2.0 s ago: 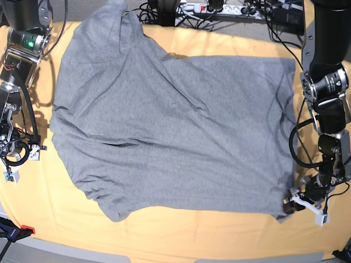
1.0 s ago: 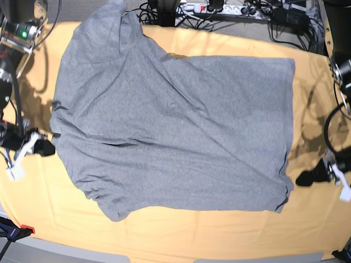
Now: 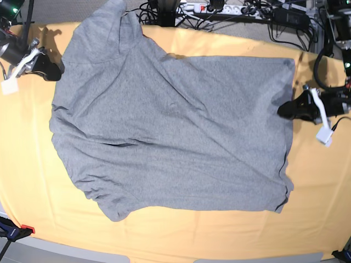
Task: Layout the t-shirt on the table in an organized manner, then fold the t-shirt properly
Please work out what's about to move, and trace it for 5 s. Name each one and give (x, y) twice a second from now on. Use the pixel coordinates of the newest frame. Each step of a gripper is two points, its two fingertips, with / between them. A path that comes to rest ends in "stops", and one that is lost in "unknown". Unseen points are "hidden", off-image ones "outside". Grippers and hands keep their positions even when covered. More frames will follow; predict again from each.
robot's left gripper: (281, 116)/(281, 116) (290, 90)/(290, 90) (290, 90)/(290, 89) (290, 90)/(290, 90) (290, 90)/(290, 90) (290, 89)/(290, 89) (305, 72)/(303, 71) (294, 76)/(282, 74) (279, 68)/(279, 67) (305, 86)/(304, 86) (308, 76)/(308, 75)
robot's right gripper: (57, 82)/(57, 82) (64, 60)/(55, 63) (70, 59)/(62, 60) (73, 62)/(67, 62) (77, 70)/(77, 70) (56, 79)/(55, 79) (57, 75)/(56, 75) (57, 75)/(56, 75) (56, 75)/(56, 75) (50, 75)/(49, 75) (53, 58)/(52, 58)

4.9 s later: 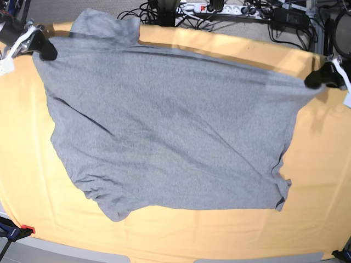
grey t-shirt: (162, 123) (165, 113) (165, 111) (166, 108) stops
robot's left gripper: (310, 85)/(310, 85) (303, 65)/(302, 65) (309, 72)/(309, 71) (304, 52)/(304, 52) (306, 54)/(302, 50) (313, 60)/(299, 48) (344, 131)/(327, 122) (334, 145)/(319, 150) (313, 182)/(296, 190) (278, 183)/(262, 188) (275, 185)/(275, 185)
robot's right gripper: (52, 60)/(51, 61) (55, 46)/(54, 47) (55, 40)/(54, 40) (56, 34)/(55, 35) (58, 27)/(54, 29) (55, 28)/(43, 35) (49, 55)/(36, 63) (45, 84)/(31, 93) stops

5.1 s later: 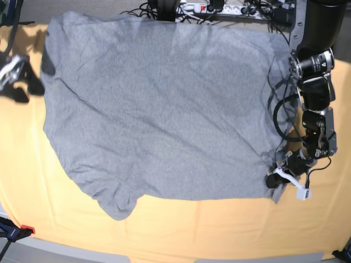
robot's left gripper: (273, 185)/(273, 185) (272, 181)/(272, 181) (271, 182)/(271, 182) (272, 182)/(272, 182) (273, 183)/(273, 183) (273, 183)/(272, 183) (273, 183)/(272, 183) (273, 183)/(273, 183) (273, 183)/(272, 183) (282, 185)/(282, 185) (287, 189)/(273, 195)
robot's right gripper: (41, 97)/(27, 106) (63, 159)/(48, 163) (69, 180)/(59, 172) (90, 179)/(81, 174) (66, 181)/(64, 180) (77, 172)/(67, 167) (85, 170)/(80, 168) (74, 186)/(73, 186) (55, 178)/(53, 177) (49, 174)/(48, 174) (58, 177)/(49, 174)

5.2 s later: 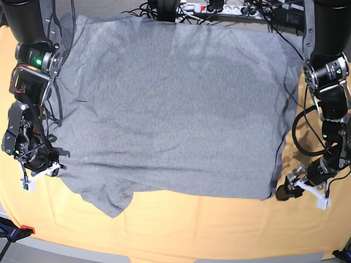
grey t-shirt: (166, 107) (166, 107) (166, 107) (166, 107) (166, 109) (167, 110) (166, 110) (166, 110) (166, 113) (161, 129) (160, 125)
robot's left gripper: (295, 191)/(280, 197) (319, 183)/(301, 193) (297, 180)/(279, 188) (281, 186)/(260, 189) (274, 199)/(274, 199) (276, 210)/(276, 210) (278, 204)/(277, 204) (279, 204)/(278, 204) (281, 217)/(280, 217) (290, 241)/(289, 241) (283, 242)/(282, 242)
robot's right gripper: (58, 177)/(49, 174) (59, 176)/(50, 172) (59, 174)/(50, 171) (60, 175)/(51, 171) (60, 180)/(56, 179) (51, 186)/(49, 185) (60, 181)/(48, 176) (57, 176)/(56, 176) (49, 198)/(48, 197) (37, 207)/(35, 206) (34, 211)/(33, 210)

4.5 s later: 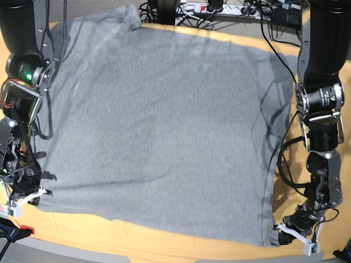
grey t-shirt: (161, 129) (160, 125) (159, 121) (158, 119) stops
robot's left gripper: (290, 241)/(289, 241) (283, 242)/(282, 242) (275, 199)/(274, 199) (278, 220)/(278, 220) (293, 211)/(276, 211) (304, 188)/(297, 191) (310, 147)/(305, 150) (307, 129)/(303, 132) (317, 127)/(312, 130) (317, 128)/(312, 131) (309, 127)/(303, 127)
robot's right gripper: (37, 207)/(35, 206) (34, 211)/(33, 210) (43, 182)/(42, 181) (41, 192)/(39, 191) (46, 195)/(31, 191) (49, 162)/(37, 163) (28, 107)/(19, 107) (43, 60)/(35, 59) (50, 53)/(42, 52) (62, 54)/(57, 53) (61, 50)/(61, 50)

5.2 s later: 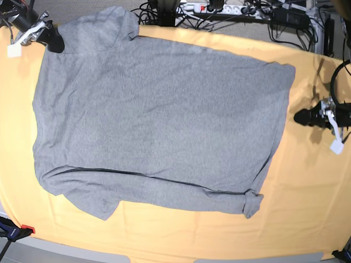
grey t-shirt: (156, 119) (156, 119) (156, 119) (156, 119) (156, 121) (155, 121) (154, 120) (152, 120) (153, 120) (150, 123) (143, 130)
robot's left gripper: (303, 123)/(296, 121) (292, 95)/(286, 94) (269, 75)/(263, 68) (269, 67)/(269, 67) (290, 90)/(290, 89) (275, 78)/(274, 78) (270, 78)/(270, 78) (262, 78)/(261, 78) (271, 78)/(271, 77) (273, 80)/(273, 79) (268, 119)/(268, 118)
robot's right gripper: (61, 50)/(61, 50) (62, 50)/(61, 50) (62, 51)/(61, 51) (61, 51)/(61, 51) (63, 54)/(62, 54) (65, 52)/(64, 52) (47, 57)/(46, 57) (48, 59)/(47, 59) (49, 58)/(47, 58) (47, 62)/(46, 63) (48, 91)/(47, 91)

